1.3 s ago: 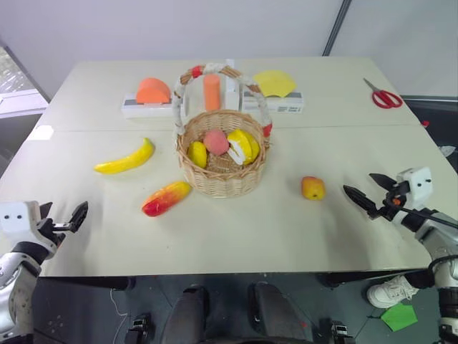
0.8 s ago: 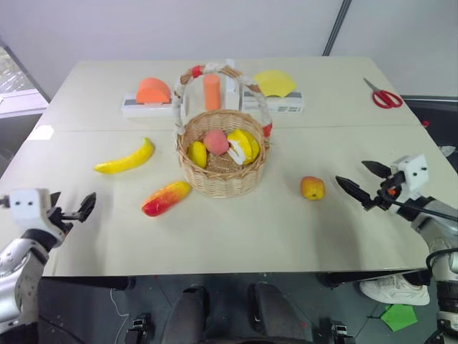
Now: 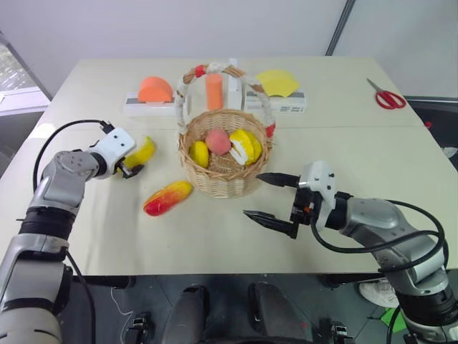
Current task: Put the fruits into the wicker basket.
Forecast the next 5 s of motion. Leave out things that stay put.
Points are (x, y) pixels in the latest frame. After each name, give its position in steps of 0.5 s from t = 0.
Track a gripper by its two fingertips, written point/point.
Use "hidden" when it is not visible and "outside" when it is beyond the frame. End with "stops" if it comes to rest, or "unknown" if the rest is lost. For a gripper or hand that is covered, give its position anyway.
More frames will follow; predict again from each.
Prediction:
yellow banana: (129, 160) (124, 156) (191, 144) (220, 156) (226, 164) stops
long red-yellow mango: (166, 199) (166, 199) (166, 199) (166, 199) (166, 199) (166, 199) (163, 177) (194, 150) (216, 146) (217, 150) (217, 153)
left gripper: (125, 150)/(144, 166) (127, 150)/(138, 158) (189, 142)/(198, 156) (218, 123)/(231, 152) (175, 147)/(192, 176) (155, 182)/(172, 205) (161, 168)/(176, 186) (190, 136)/(205, 156) (218, 138)/(232, 163) (230, 159)/(243, 191) (224, 165)/(234, 197)
right gripper: (255, 176)/(243, 211) (256, 173)/(242, 208) (257, 162)/(244, 197) (259, 157)/(244, 192) (256, 161)/(242, 196) (251, 166)/(240, 203) (249, 169)/(239, 207) (257, 163)/(245, 199) (278, 165)/(264, 192) (303, 175)/(289, 190) (304, 173)/(288, 187)

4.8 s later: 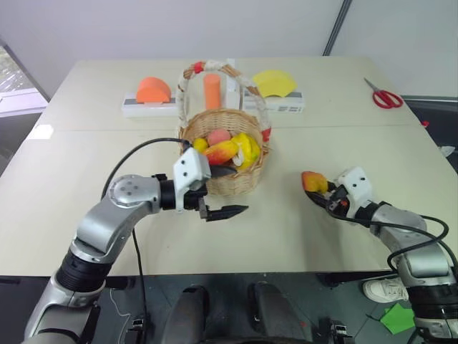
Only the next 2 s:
small yellow-red apple: (314, 183) (268, 170) (217, 158) (218, 163) (223, 158)
left gripper: (238, 171)/(249, 207) (204, 159)/(218, 188) (171, 150)/(192, 175) (182, 152)/(203, 174) (188, 150)/(210, 171)
right gripper: (318, 181)/(303, 189) (274, 157)/(258, 179) (225, 130)/(208, 166) (277, 137)/(260, 161) (261, 126)/(256, 130)

